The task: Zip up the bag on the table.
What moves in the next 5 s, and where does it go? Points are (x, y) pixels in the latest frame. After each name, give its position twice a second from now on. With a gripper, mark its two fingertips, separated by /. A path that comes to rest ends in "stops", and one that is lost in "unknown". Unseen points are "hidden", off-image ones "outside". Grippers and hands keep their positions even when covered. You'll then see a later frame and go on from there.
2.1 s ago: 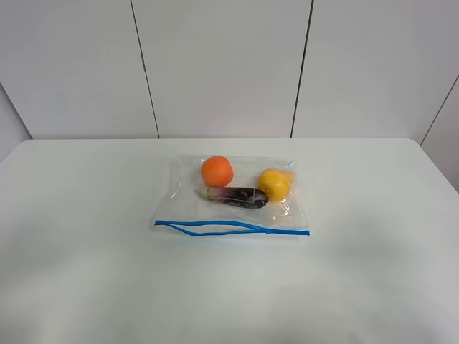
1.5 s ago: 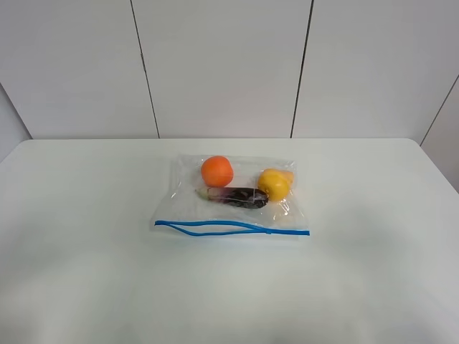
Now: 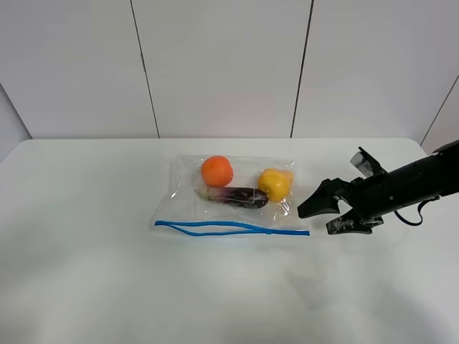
clear blue-zip bag of produce: (232, 196) (232, 196) (232, 196) (232, 196) (232, 195) (231, 193) (229, 192) (229, 187) (228, 182) (228, 176) (227, 174)
left gripper: outside outside outside outside outside outside outside outside outside (44, 146)/(46, 129) (121, 149)/(110, 125)
right gripper: (298, 214)/(327, 229) (290, 214)/(314, 234) (280, 216)/(302, 236) (271, 217)/(293, 236) (270, 221)/(289, 236) (273, 227)/(286, 236) (278, 231)/(283, 236) (276, 215)/(280, 220) (274, 199)/(277, 204) (275, 187)/(278, 192) (275, 183)/(277, 188)

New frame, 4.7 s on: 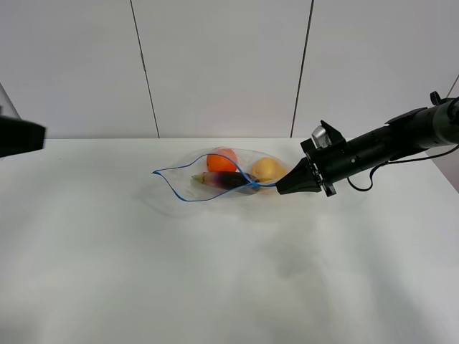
clear blue-zip bag of produce: (228, 176) (227, 173) (227, 171) (227, 171) (227, 171) (227, 171) (227, 171) (227, 171) (232, 167) (241, 162) (246, 160)
left gripper: (44, 146)/(46, 129) (165, 151)/(146, 123) (241, 172)/(221, 148) (263, 193)/(250, 172) (261, 192)/(252, 172) (257, 185)/(251, 173) (253, 180)/(251, 174) (252, 177)/(250, 175) (240, 169)/(238, 166) (212, 159)/(211, 156) (188, 154)/(187, 152)
right gripper: (276, 186)/(279, 192) (274, 180)/(276, 186) (273, 178)/(275, 183) (273, 178)/(275, 183) (273, 178)/(275, 183) (273, 178)/(275, 183) (273, 178)/(275, 183) (273, 178)/(275, 183) (283, 172)/(285, 179) (292, 169)/(294, 175) (294, 168)/(296, 175)

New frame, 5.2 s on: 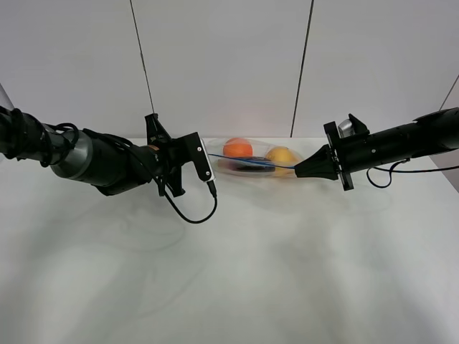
clear blue-zip bag of produce: (247, 160) (246, 160) (247, 160) (247, 161) (247, 161) (247, 161) (247, 161) (247, 161) (247, 164) (248, 169) (249, 178)
left gripper: (182, 154)/(181, 151) (177, 155)/(175, 152) (181, 167)/(160, 139) (143, 164)/(126, 141) (148, 164)/(133, 158) (119, 169)/(85, 169) (92, 153)/(51, 153) (50, 180)/(16, 179) outside outside outside
right gripper: (294, 168)/(296, 175) (295, 169)/(297, 176) (297, 170)/(299, 177) (297, 171)/(299, 177) (297, 171)/(299, 177) (297, 171)/(299, 177) (297, 171)/(299, 177) (297, 171)/(299, 177) (299, 167)/(308, 179) (304, 162)/(325, 182) (341, 161)/(373, 173)

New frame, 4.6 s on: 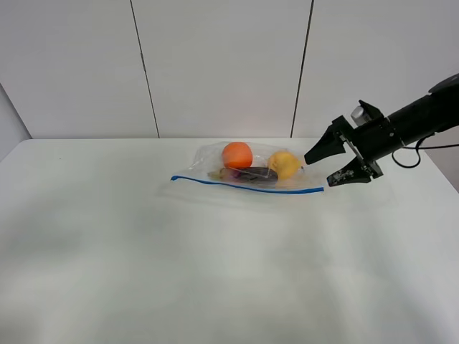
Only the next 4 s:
clear blue-zip bag of produce: (248, 170) (249, 181) (249, 187) stops
right gripper: (306, 161)/(328, 183) (349, 161)/(385, 171) (389, 176)/(434, 176) (410, 207)/(458, 205) (412, 217)/(458, 219) outside outside outside outside

